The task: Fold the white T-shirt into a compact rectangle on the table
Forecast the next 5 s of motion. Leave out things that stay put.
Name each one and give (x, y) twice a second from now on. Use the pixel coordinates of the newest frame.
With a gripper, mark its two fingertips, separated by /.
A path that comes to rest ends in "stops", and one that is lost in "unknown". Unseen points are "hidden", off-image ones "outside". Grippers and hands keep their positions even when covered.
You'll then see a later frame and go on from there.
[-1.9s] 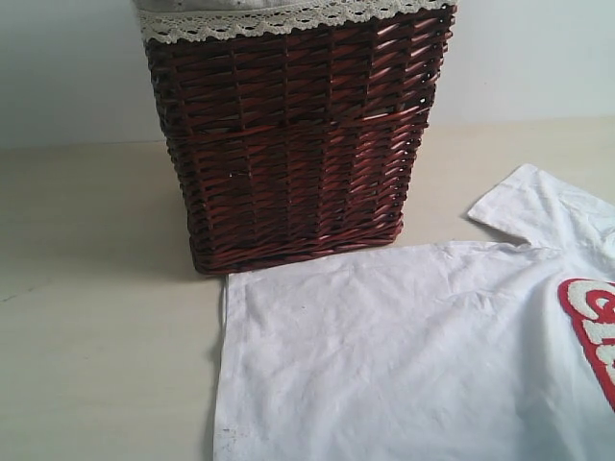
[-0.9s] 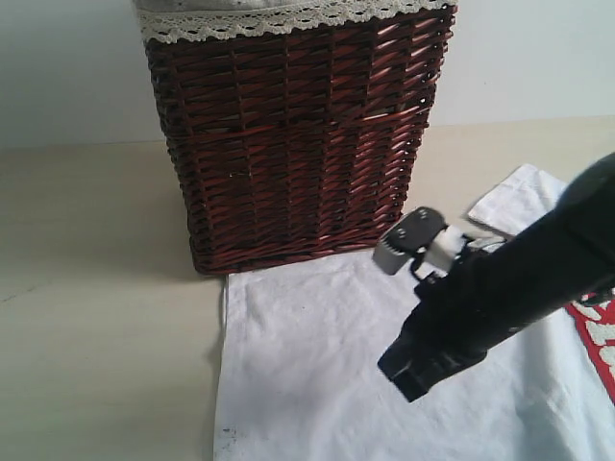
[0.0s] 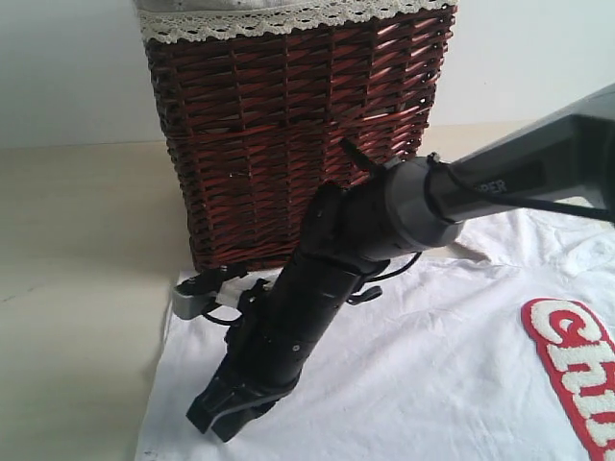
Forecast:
white T-shirt with red lettering: (408, 353) (406, 353) (406, 353) (406, 353) (406, 353) (398, 353) stops
dark red wicker basket: (297, 129) (297, 129) (284, 111) stops
robot's right gripper: (225, 436)/(225, 436) (241, 251)/(241, 250) (224, 181)/(224, 181) (227, 189)/(227, 189) (254, 361)/(254, 361) (249, 387)/(249, 386) (223, 352)/(223, 351) (588, 294)/(574, 276) outside outside outside

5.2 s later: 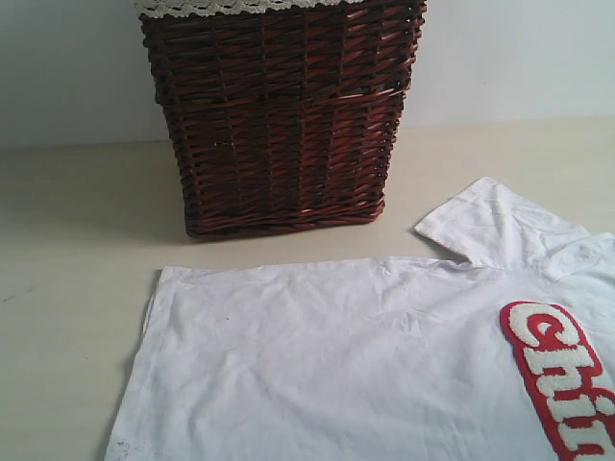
white T-shirt with red lettering: (393, 352) (393, 352) (393, 352) (393, 352) (393, 352) (399, 353) (410, 355) stops
robot's left gripper: outside outside outside outside outside outside outside outside outside outside (75, 348)/(75, 349)

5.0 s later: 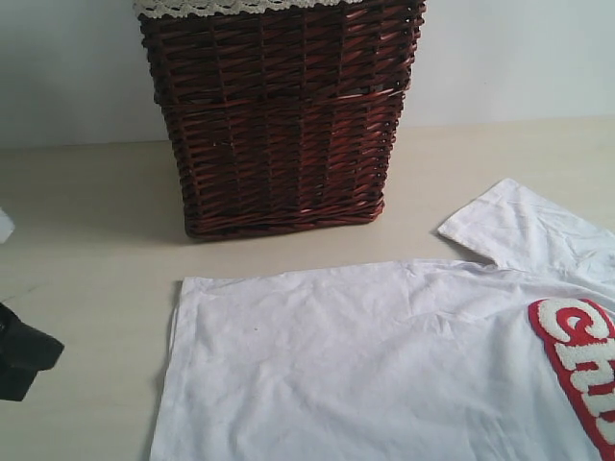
white T-shirt with red lettering: (412, 355) (412, 355) (412, 355) (412, 355) (412, 356) (413, 359) (413, 364) (412, 365) (410, 365) (401, 360) (386, 326)
robot's left gripper: (75, 348)/(75, 349) (163, 419)/(163, 420) (197, 424)/outside (215, 441)/outside (218, 433)/outside outside outside outside outside outside (132, 296)/(132, 305)

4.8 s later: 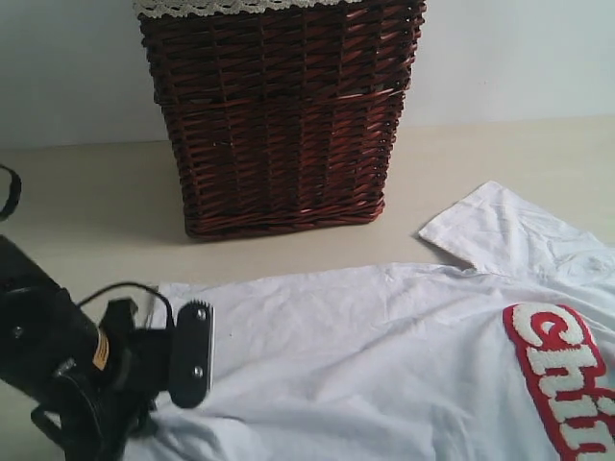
white T-shirt with red lettering: (396, 357) (370, 278) (344, 199) (352, 256) (346, 373) (347, 330) (429, 375) (452, 417) (360, 380) (361, 372) (365, 371)
robot's left gripper: (176, 429)/(175, 439) (34, 173)/(34, 183) outside outside outside outside outside outside (65, 293)/(70, 301) (85, 227)/(110, 270) (44, 160)/(90, 206)

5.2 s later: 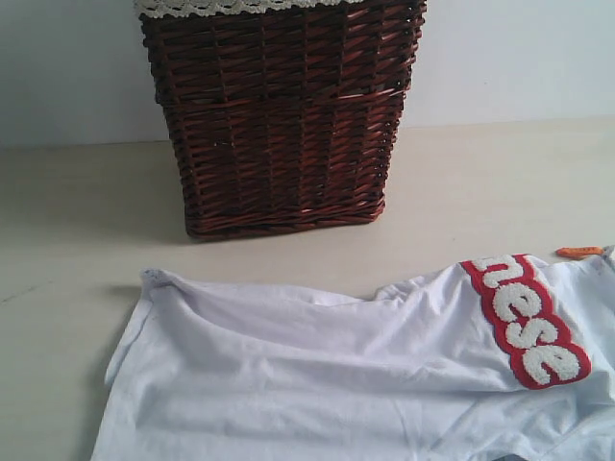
white T-shirt with red lettering: (365, 372) (365, 372) (365, 372) (365, 372) (365, 372) (365, 372) (365, 372) (365, 372) (371, 365) (381, 353) (382, 352)
robot's right gripper: outside outside outside outside outside outside outside outside (599, 195)/(601, 195) outside (428, 220)/(431, 216)

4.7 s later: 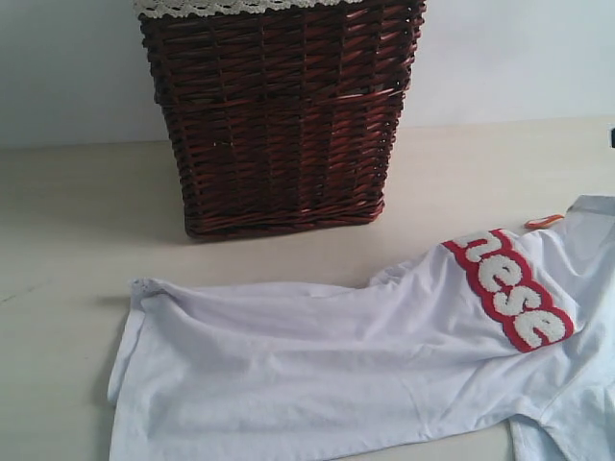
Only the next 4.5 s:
white T-shirt with red lettering: (382, 352) (382, 352) (386, 329) (391, 344) (394, 355) stops
robot's right gripper: (605, 135)/outside (338, 293)/(338, 293) (281, 313)/(282, 313) (260, 373)/(261, 373) (205, 352)/(211, 343) (132, 434)/(146, 413) (330, 124)/(331, 124) outside outside outside/(588, 455)

